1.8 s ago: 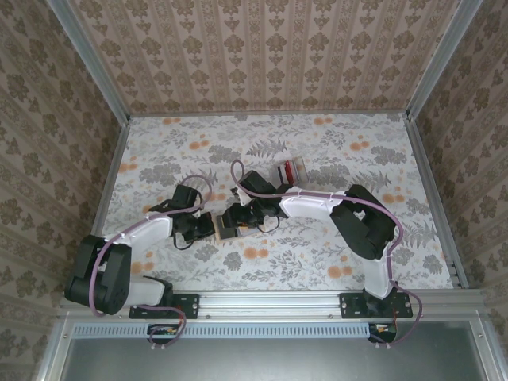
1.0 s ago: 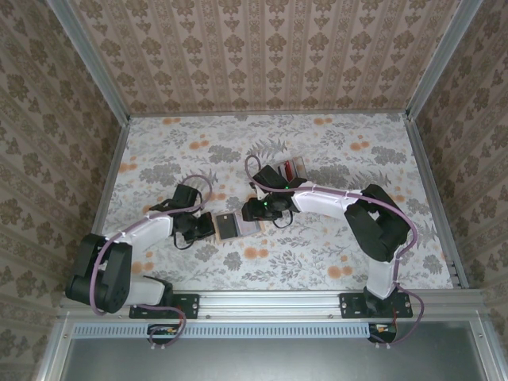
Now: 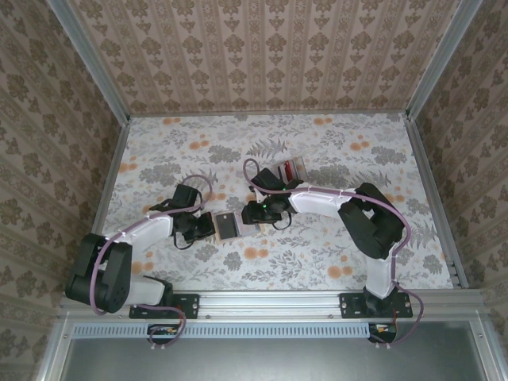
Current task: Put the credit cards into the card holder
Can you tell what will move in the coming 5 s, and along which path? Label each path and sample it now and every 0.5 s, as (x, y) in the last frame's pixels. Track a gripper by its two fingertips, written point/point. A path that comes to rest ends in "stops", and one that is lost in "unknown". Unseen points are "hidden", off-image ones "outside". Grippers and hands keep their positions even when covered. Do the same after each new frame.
robot's left gripper: (212, 232)/(212, 232) (212, 232)/(212, 232) (212, 232)/(212, 232) (211, 233)/(212, 233) (205, 209)/(214, 205) (237, 181)/(246, 178) (264, 177)/(273, 175) (271, 183)/(280, 181) stops
robot's right gripper: (245, 221)/(256, 221) (231, 219)/(242, 218) (221, 227)/(232, 227) (230, 216)/(241, 216) (284, 173)/(295, 175) (287, 167)/(299, 168) (286, 167)/(297, 167) (284, 167)/(296, 168) (284, 166)/(295, 167) (288, 166)/(294, 166) (292, 166)/(299, 166)

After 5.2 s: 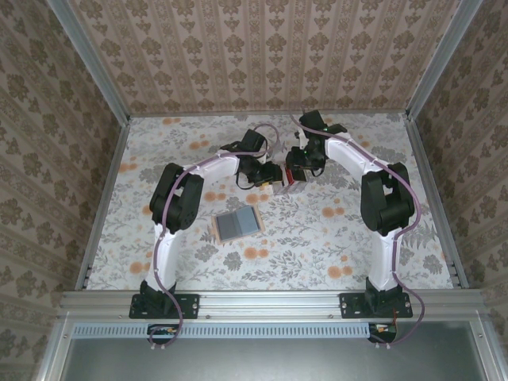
robot's right gripper: (290, 167)/(301, 168) (287, 169)/(301, 167) (292, 171)/(303, 169) (298, 169)/(301, 168) (302, 167)/(304, 167) (301, 169)/(302, 169) (303, 169)/(303, 169) (301, 165)/(306, 165) (298, 163)/(304, 163) (292, 171)/(300, 172) (285, 172)/(292, 173)

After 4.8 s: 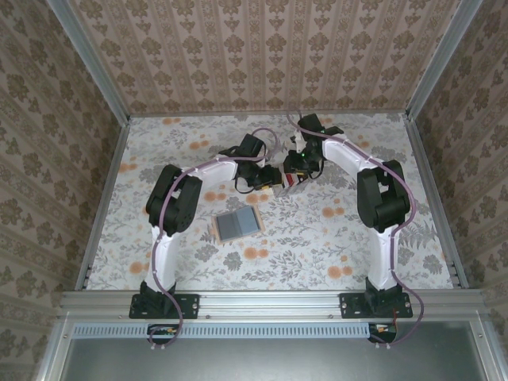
blue credit card: hidden hidden hidden hidden hidden hidden hidden hidden (294, 173) (292, 173) (269, 194)
robot's left gripper: (271, 186)/(280, 184) (271, 186)/(280, 184) (271, 186)/(280, 184) (271, 186)/(280, 184) (271, 186)/(280, 184) (271, 186)/(280, 184) (271, 186)/(280, 184) (271, 187)/(280, 184) (271, 187)/(280, 184) (271, 187)/(279, 184) (252, 175)/(262, 173)
robot's right gripper: (286, 172)/(294, 173) (286, 172)/(293, 173) (288, 172)/(294, 172) (290, 168)/(295, 168) (292, 169)/(299, 169) (288, 172)/(295, 173) (286, 174)/(293, 174) (287, 172)/(293, 172) (292, 171)/(293, 171) (299, 161)/(299, 161) (288, 177)/(288, 177)

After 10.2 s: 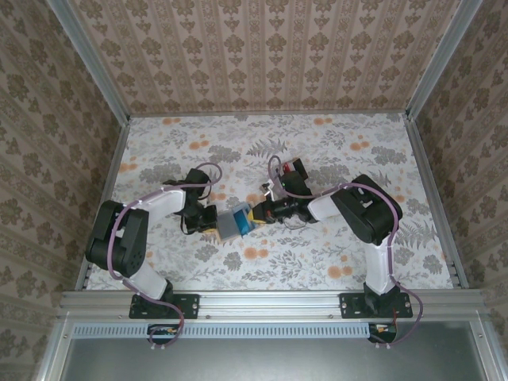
blue credit card: (243, 221) (241, 220) (240, 222) (236, 219) (236, 218) (235, 220) (233, 222) (228, 225) (227, 225) stops
robot's left gripper: (212, 231)/(212, 231) (212, 231)/(212, 231) (212, 231)/(212, 231) (212, 231)/(212, 231) (212, 231)/(212, 231) (212, 231)/(212, 231) (212, 231)/(212, 231) (212, 231)/(212, 231) (212, 230)/(212, 230) (208, 222)/(212, 221) (206, 204)/(209, 203)
robot's right gripper: (248, 218)/(249, 218) (247, 218)/(248, 218) (244, 219)/(244, 219) (242, 214)/(242, 214) (242, 214)/(242, 215) (240, 213)/(240, 213) (239, 217)/(239, 217) (233, 222)/(233, 222) (229, 225)/(233, 223) (241, 216)/(247, 214) (251, 243)/(255, 242)

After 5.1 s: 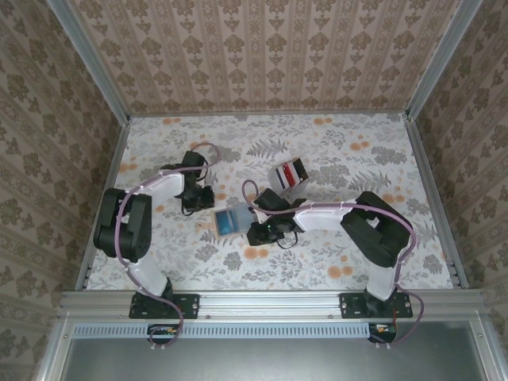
open beige card holder with clear sleeves: (236, 219) (233, 203) (234, 199) stops
blue credit card: (225, 221) (231, 211) (237, 208) (243, 207) stops
robot's left gripper: (207, 208)/(209, 207) (215, 223)/(215, 223) (249, 231)/(249, 231) (262, 215)/(269, 215) (252, 185)/(261, 183) (262, 189)/(271, 187) (265, 186)/(275, 184) (268, 187)/(278, 185) stops
robot's right gripper: (251, 241)/(255, 241) (246, 206)/(249, 205) (249, 196)/(253, 196) (274, 167)/(280, 168) (287, 169)/(294, 170) (289, 173)/(297, 174) (291, 170)/(299, 171) (289, 174)/(297, 175) (285, 174)/(293, 175) stops

